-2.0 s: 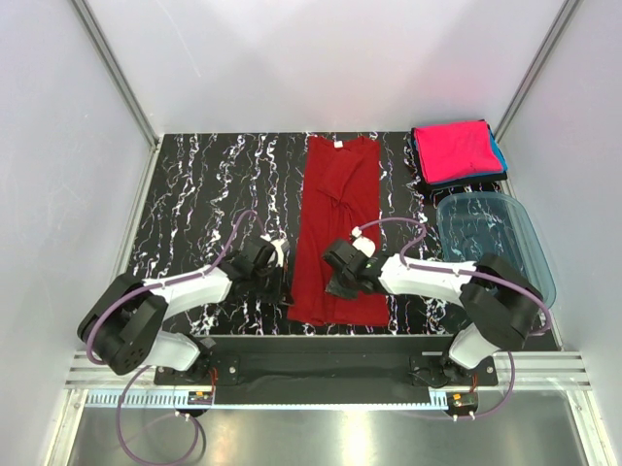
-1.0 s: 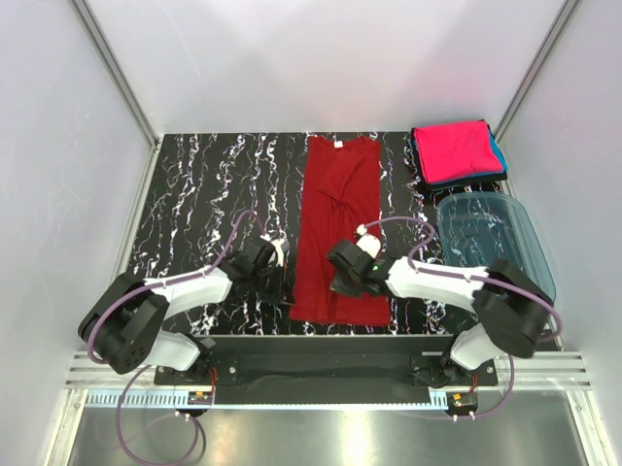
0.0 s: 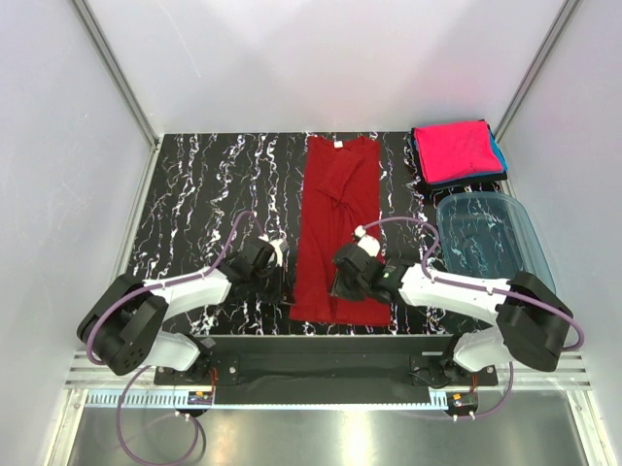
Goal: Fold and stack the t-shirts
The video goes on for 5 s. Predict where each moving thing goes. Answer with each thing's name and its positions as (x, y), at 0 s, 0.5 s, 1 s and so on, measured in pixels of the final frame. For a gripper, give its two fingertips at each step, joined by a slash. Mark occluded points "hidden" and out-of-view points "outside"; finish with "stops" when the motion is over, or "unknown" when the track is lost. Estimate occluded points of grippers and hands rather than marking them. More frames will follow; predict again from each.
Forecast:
dark red t-shirt: (340, 233) (340, 233) (341, 233) (341, 233) (341, 233) (341, 233) (341, 233) (341, 233) (341, 216) (340, 199) (341, 194)
left gripper: (292, 306)/(294, 303) (292, 306)/(294, 303) (292, 308)/(294, 305) (292, 309)/(294, 307) (295, 310)/(298, 307) (298, 312)/(302, 308) (297, 313)/(300, 309) (296, 313)/(299, 310) (306, 261)/(308, 257) (305, 207)/(308, 204) (306, 189)/(309, 185)
right gripper: (329, 294)/(340, 298) (329, 312)/(339, 316) (331, 316)/(341, 319) (340, 317)/(349, 321) (361, 317)/(369, 322) (381, 317)/(390, 323) (383, 313)/(390, 319) (384, 309)/(389, 314) (375, 263)/(379, 267) (372, 205)/(376, 209) (374, 180)/(378, 184)

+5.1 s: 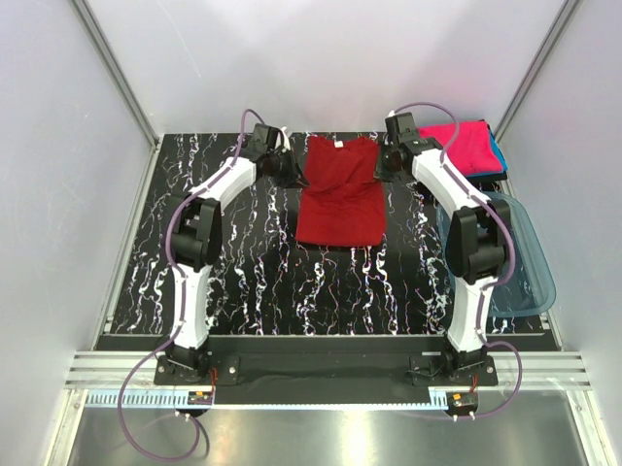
dark red t-shirt: (341, 193) (340, 192) (340, 192) (340, 192) (340, 192) (340, 191) (340, 190) (340, 190) (340, 194) (340, 203) (340, 212)
left gripper: (306, 187)/(309, 183) (291, 182)/(299, 174) (304, 191)/(311, 186) (291, 221)/(298, 215) (291, 228)/(296, 223) (292, 230)/(297, 225) (294, 234)/(300, 228) (296, 240)/(305, 233) (297, 246)/(306, 238) (298, 255)/(305, 249) (299, 265)/(304, 260)
right gripper: (374, 177)/(378, 181) (367, 170)/(376, 176) (370, 193)/(379, 199) (373, 205)/(385, 211) (373, 198)/(382, 203) (373, 190)/(380, 195) (373, 201)/(381, 208) (373, 221)/(383, 232) (373, 230)/(384, 242) (379, 239)/(388, 248) (386, 248)/(392, 253)

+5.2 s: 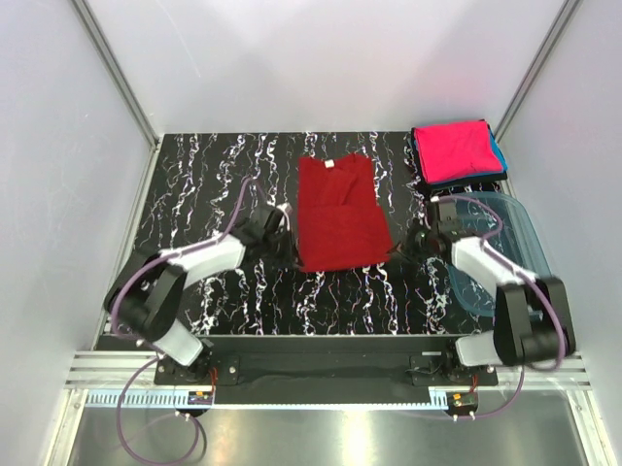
dark red t-shirt: (340, 216) (344, 230) (344, 215) (335, 201) (333, 199) (333, 200) (337, 217) (339, 229) stops
left gripper: (299, 269)/(303, 265) (302, 271)/(306, 267) (302, 197)/(306, 193) (287, 164)/(296, 157) (283, 188)/(292, 181) (284, 214)/(292, 208) (293, 240)/(299, 236) (294, 237)/(301, 232) (293, 218)/(300, 213) (296, 210)/(302, 207) (303, 200)/(307, 197)
right gripper: (389, 251)/(394, 255) (397, 258)/(402, 262) (392, 196)/(397, 199) (377, 165)/(387, 173) (375, 175)/(385, 183) (373, 195)/(382, 203) (376, 223)/(382, 229) (377, 220)/(385, 227) (369, 196)/(379, 201) (369, 196)/(376, 201) (374, 200)/(379, 204)

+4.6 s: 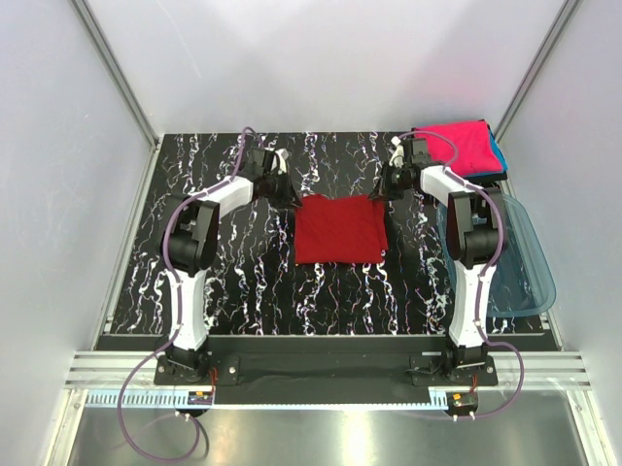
dark red t-shirt: (339, 229) (340, 224) (337, 216) (338, 217) stops
translucent blue plastic bin: (496, 254) (496, 254) (496, 254) (496, 254) (496, 254) (496, 254) (495, 254) (485, 248) (489, 247) (489, 245) (472, 250)
left gripper: (297, 208)/(302, 205) (306, 193)/(310, 190) (309, 175)/(315, 171) (304, 186)/(316, 181) (340, 228)/(349, 224) (366, 242)/(374, 237) (375, 244)/(383, 239) (377, 244)/(385, 240) (373, 243)/(381, 238) (369, 244)/(376, 241) (366, 245)/(372, 242)
right gripper: (369, 197)/(375, 201) (375, 198)/(380, 202) (379, 194)/(385, 199) (382, 202)/(390, 209) (387, 219)/(395, 228) (386, 230)/(393, 241) (385, 234)/(392, 244) (381, 237)/(388, 246) (379, 234)/(385, 244) (375, 232)/(380, 243) (372, 236)/(377, 246)

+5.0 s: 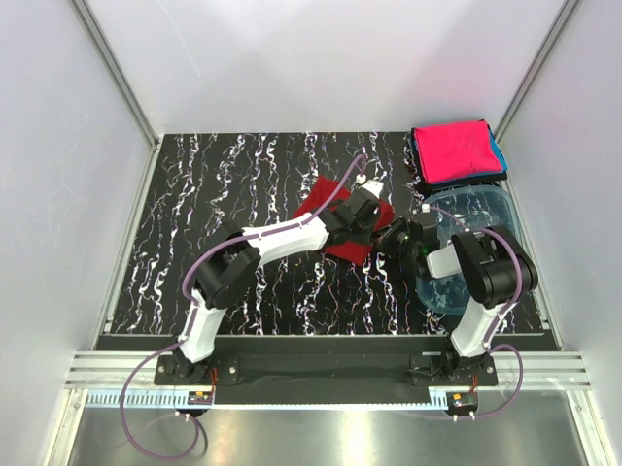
dark red t-shirt: (341, 220) (342, 222) (342, 223) (341, 224) (340, 224) (339, 224) (336, 223) (331, 229) stops
left gripper: (365, 245)/(372, 242) (364, 249)/(370, 247) (363, 248)/(373, 245) (345, 243)/(356, 240) (335, 250)/(346, 250) (318, 223)/(329, 221) (304, 215)/(314, 212) (291, 232)/(297, 228) (296, 206)/(302, 203) (293, 211)/(299, 208) (289, 219)/(296, 216)
right gripper: (372, 236)/(377, 247) (372, 241)/(379, 250) (379, 232)/(384, 242) (378, 233)/(384, 240) (377, 233)/(383, 240) (378, 218)/(386, 226) (381, 215)/(387, 222) (367, 205)/(373, 211) (363, 200)/(370, 205) (360, 198)/(371, 203) (358, 196)/(372, 202)

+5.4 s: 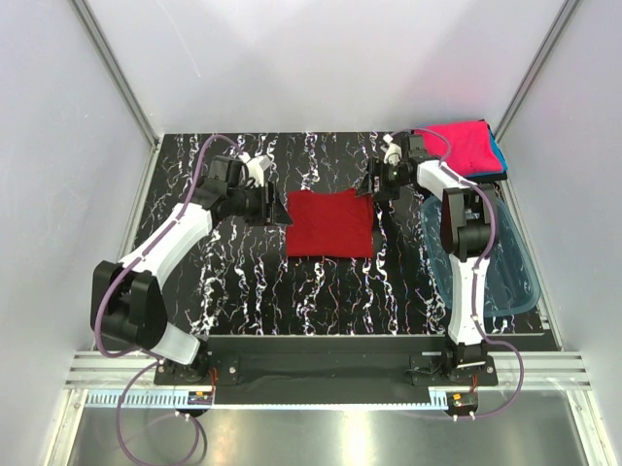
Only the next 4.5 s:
dark red t-shirt: (330, 224) (330, 224) (330, 224) (330, 224) (336, 217) (369, 186) (401, 162) (427, 153) (443, 150) (446, 152)
right gripper: (356, 194)/(372, 200) (357, 196)/(371, 201) (358, 198)/(369, 201) (360, 200)/(366, 202) (366, 184)/(371, 187) (387, 152)/(393, 156) (413, 131)/(419, 135) (441, 121)/(447, 125) (461, 117)/(467, 122) (467, 121)/(473, 126)

